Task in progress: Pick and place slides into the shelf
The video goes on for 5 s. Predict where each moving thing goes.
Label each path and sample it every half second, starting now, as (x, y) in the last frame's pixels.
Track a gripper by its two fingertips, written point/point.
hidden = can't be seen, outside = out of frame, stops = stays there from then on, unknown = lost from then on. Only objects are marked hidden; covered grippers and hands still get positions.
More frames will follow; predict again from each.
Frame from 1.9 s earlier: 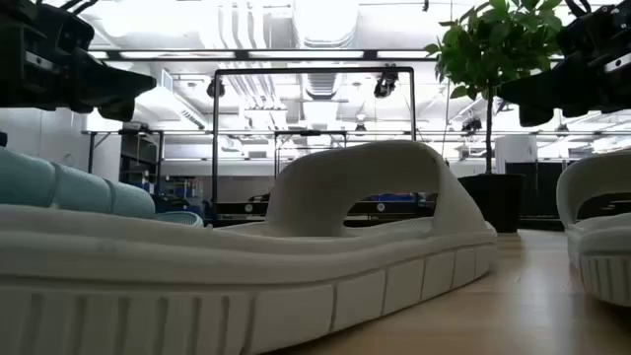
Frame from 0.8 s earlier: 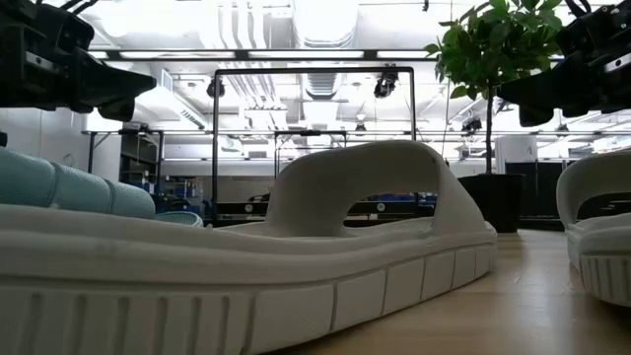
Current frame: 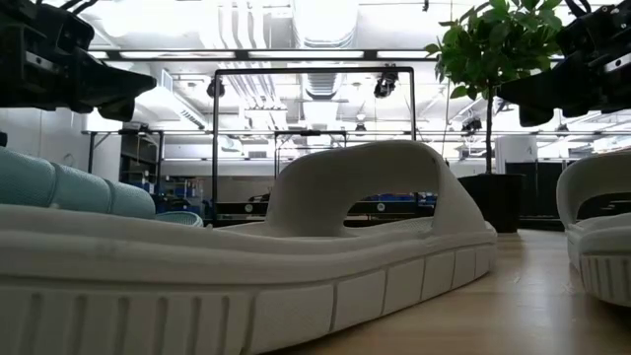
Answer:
robot's left gripper: (154, 91)/(154, 91) (154, 91)/(154, 91) (154, 91)/(154, 91) (154, 91)/(154, 91) (154, 91)/(154, 91) (154, 91)/(154, 91) (154, 90)/(154, 90) (154, 91)/(154, 91) outside (159, 18)/(139, 2) (159, 15)/outside
robot's right gripper: (498, 92)/(496, 93) (498, 92)/(496, 93) (498, 92)/(496, 93) (498, 92)/(496, 93) (498, 92)/(496, 93) (498, 92)/(496, 93) (498, 92)/(496, 93) (497, 82)/(495, 83) outside outside outside

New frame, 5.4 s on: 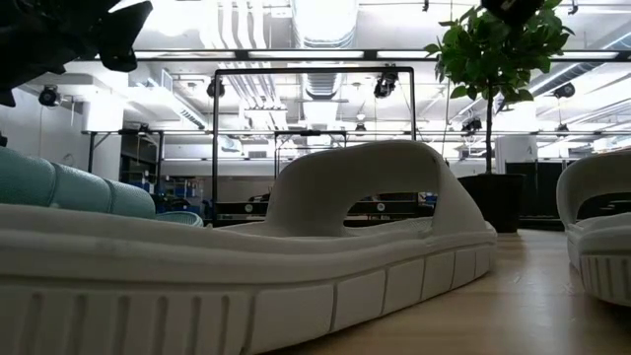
white slide sandal: (601, 232) (601, 232) (601, 232) (601, 232) (602, 229) (602, 221) (600, 211) (582, 171) (537, 90) (493, 8) (431, 5)
robot's right gripper: outside outside/(597, 16) outside/(621, 76) outside outside outside outside outside (579, 68)/(579, 68) outside outside

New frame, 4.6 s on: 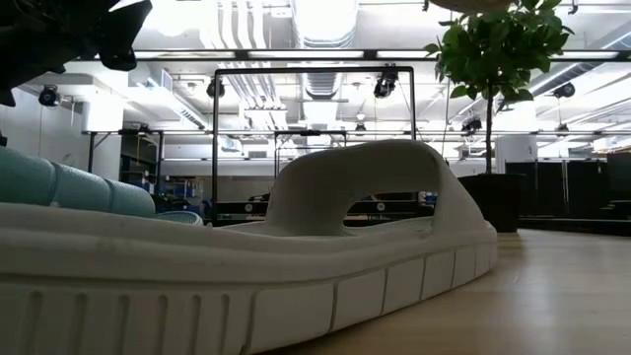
white slide sandal: (471, 3) (424, 7) (389, 14) (354, 18) (339, 24) (331, 28) (332, 30) (333, 31) (327, 28) (333, 29) (344, 29)
robot's left gripper: (159, 16)/outside (161, 18)/(141, 1) (161, 18)/(142, 2) (162, 21)/(143, 5) (187, 36)/(182, 41) (239, 47)/(237, 62) (260, 50)/(261, 69) (265, 27)/(265, 45) (275, 32)/(276, 50) (294, 44)/(294, 52) (288, 57)/(288, 58)
robot's right gripper: outside outside outside (357, 3)/(357, 3) (330, 32)/(330, 32) (310, 10)/(310, 10) (319, 23)/(319, 23) (319, 26)/(319, 26) (316, 17)/(316, 17) (317, 17)/(316, 17) (316, 24)/(315, 25)

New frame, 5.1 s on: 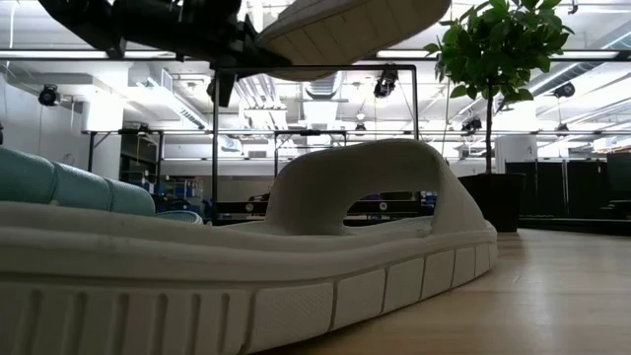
white slide sandal: (346, 29) (331, 35) (302, 71) (298, 129) (304, 151) (306, 165) (307, 176) (308, 185) (302, 190) stops
robot's left gripper: (284, 57)/(284, 58) (272, 55)/(272, 56) (252, 86)/(252, 87) (250, 130)/(249, 131) (257, 147)/(257, 148) (260, 161)/(260, 162) (257, 170)/(256, 171) (261, 186)/(260, 187) (256, 186)/(253, 192) (249, 190)/(240, 204) (246, 184)/(236, 199)
robot's right gripper: (317, 28)/(316, 29) (330, 11)/(328, 12) outside outside outside (355, 0)/(354, 3) (355, 0)/(354, 3) (355, 0)/(354, 3) (355, 1)/(354, 4) (358, 7)/(356, 10) (359, 8)/(357, 11)

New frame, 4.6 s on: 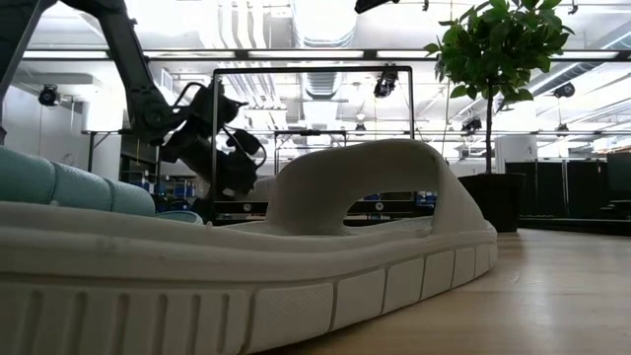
robot's left gripper: (249, 188)/(240, 203) (239, 188)/(229, 202) (220, 169)/(212, 184) (222, 123)/(224, 131) (218, 99)/(218, 99) (222, 83)/(222, 82) (220, 79)/(220, 79) (223, 91)/(223, 91) (226, 98)/(226, 97) stops
robot's right gripper: (358, 8)/(357, 10) (359, 8)/(357, 11) (362, 14)/(360, 16) (356, 20)/(354, 22) (341, 38)/(340, 38) (330, 77)/(328, 72) (325, 110)/(321, 100) (307, 124)/(306, 116) (300, 161)/(297, 155) (298, 175)/(294, 169) (292, 176)/(290, 172)

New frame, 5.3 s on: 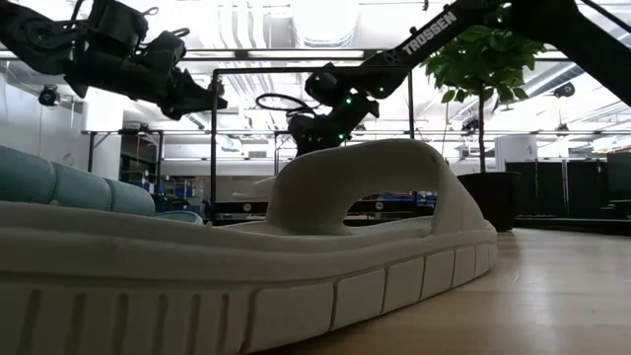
robot's right gripper: (293, 179)/(291, 175) (292, 176)/(292, 176) (291, 170)/(291, 170) (295, 164)/(295, 164) (299, 166)/(299, 166) (301, 167)/(301, 167) (304, 173)/(303, 172) (315, 180)/(309, 173) (325, 147)/(320, 140) (329, 34)/(327, 30) outside

